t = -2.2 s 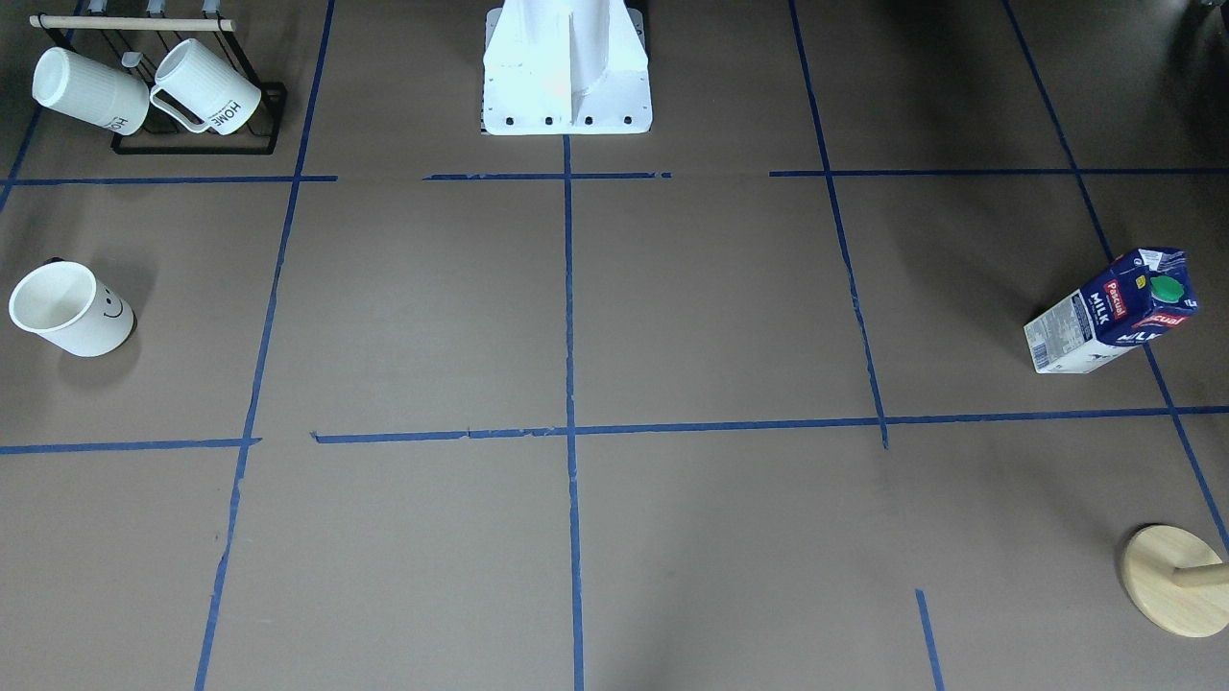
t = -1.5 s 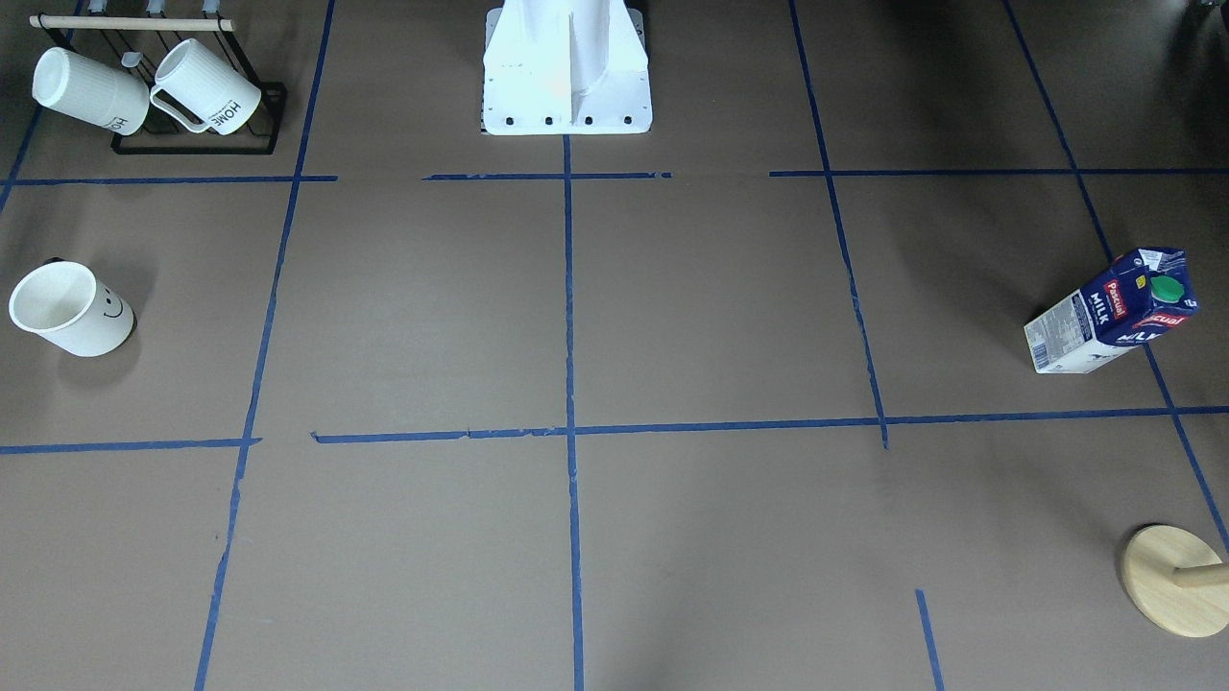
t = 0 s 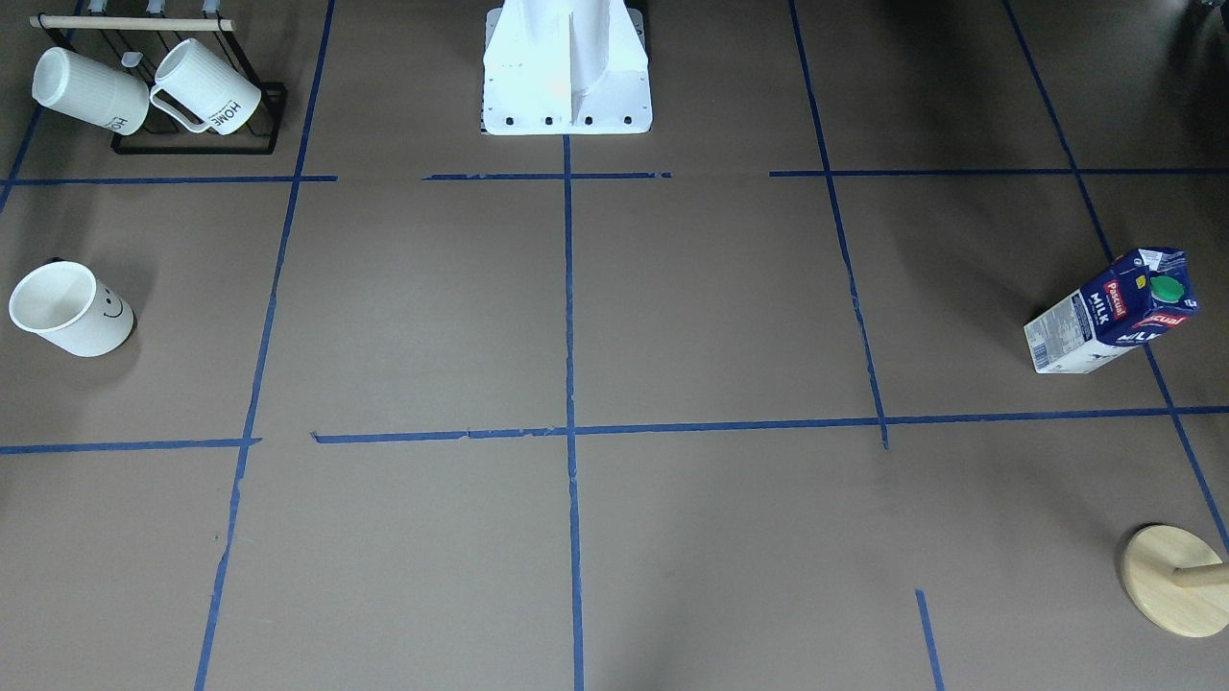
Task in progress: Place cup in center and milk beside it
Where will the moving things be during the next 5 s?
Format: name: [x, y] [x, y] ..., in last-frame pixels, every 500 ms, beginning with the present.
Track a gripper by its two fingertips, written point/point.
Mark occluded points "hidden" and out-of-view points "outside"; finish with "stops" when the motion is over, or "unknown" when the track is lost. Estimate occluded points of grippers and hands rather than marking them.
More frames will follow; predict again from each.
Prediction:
white cup with black handle: [73, 309] [73, 309] [73, 309] [73, 309] [75, 309] [79, 308] [84, 307] [174, 323] [278, 341] [374, 348] [470, 356]
robot's right gripper: outside outside outside [38, 310]/outside [54, 315]/outside [51, 321]/[13, 323] [53, 312]/[48, 312] [98, 321]/[94, 321] [253, 338]/[249, 337] [423, 332]/[418, 330] [494, 345]/[490, 343]

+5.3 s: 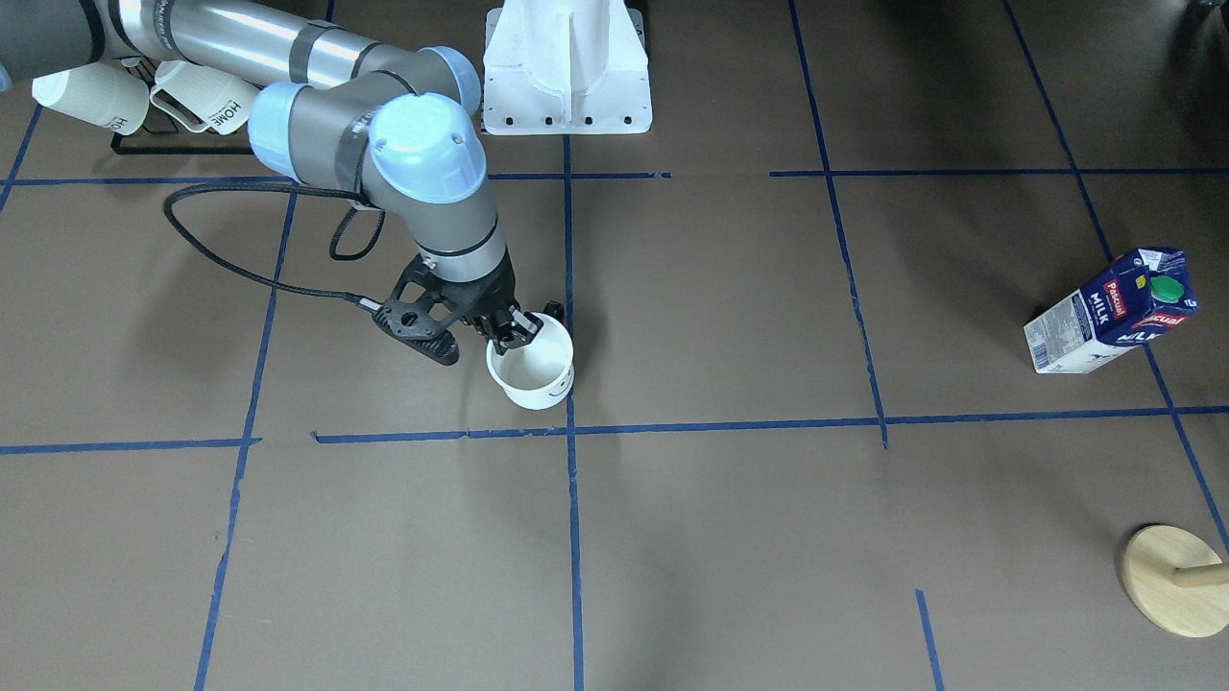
robot's left gripper: outside outside outside outside outside outside/[1218, 240] [1219, 269]/[1145, 272] [1205, 285]/[1132, 289] [1198, 295]/[1127, 300] [1188, 295]/[1120, 298] [1161, 296]/[1130, 297]
robot's right gripper: [512, 346]/[508, 344] [514, 343]/[510, 341] [517, 348]/[496, 338] [535, 351]/[475, 321] [488, 352]/[424, 322] [362, 343]/[290, 323] [208, 329]/[119, 324] [109, 316]/[12, 321] [68, 314]/outside [57, 314]/outside [53, 315]/outside

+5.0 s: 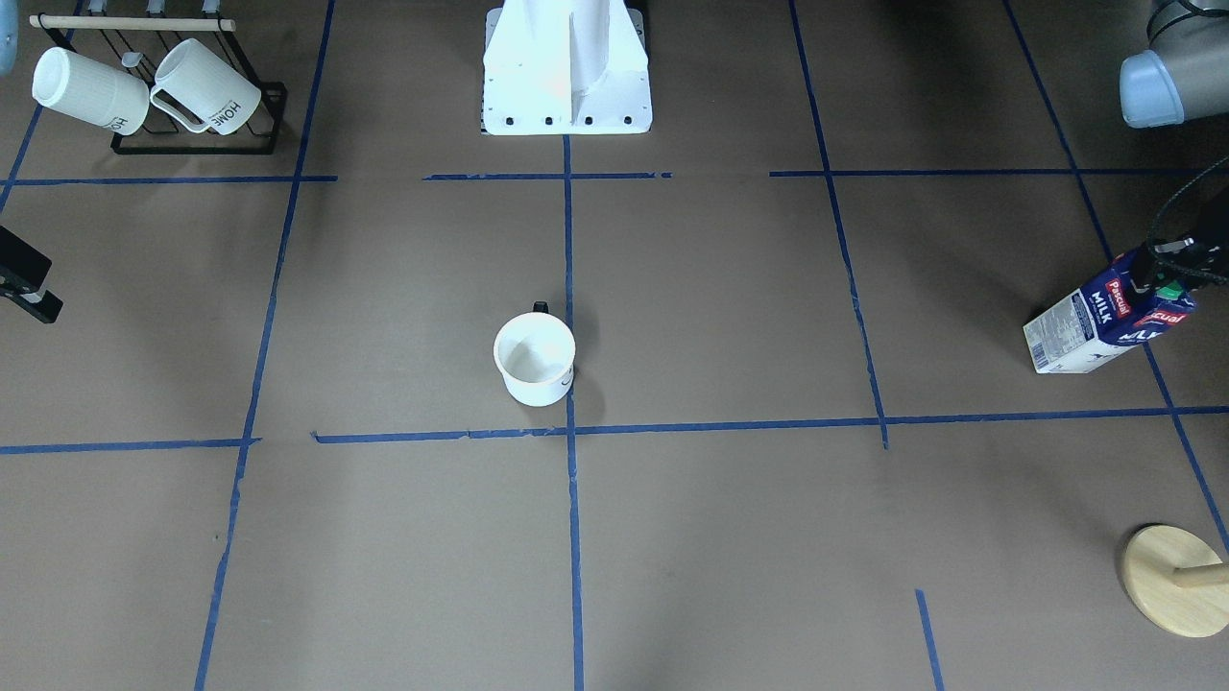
blue and white milk carton: [1110, 313] [996, 317] [883, 322] [770, 326] [717, 332] [671, 338] [624, 345] stops
robot's left gripper: [1161, 294]/[1129, 296] [1143, 256]/[1107, 258] [991, 247]/[954, 251] [808, 298]/[773, 305] [698, 305]/[663, 310] [662, 316]/[628, 322] [646, 331]/[611, 336] [665, 326]/[596, 337] [678, 306]/[596, 318] [837, 260]/[748, 269] [1085, 257]/[992, 255]
robot's right gripper: [53, 315]/outside [29, 310]/outside outside outside outside outside outside outside outside outside outside

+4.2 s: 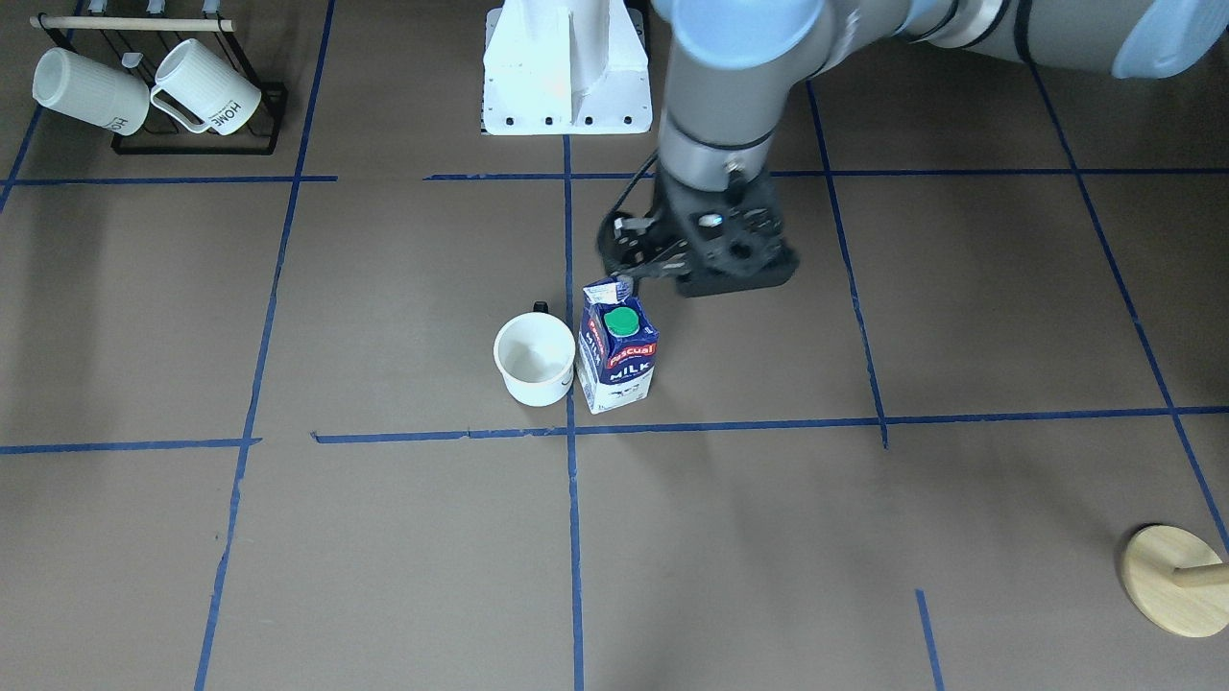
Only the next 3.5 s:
robot's left gripper: [713, 285]/[628, 297] [932, 256]/[842, 260] [1182, 252]/[1086, 246] outside/[1207, 230] outside outside outside outside

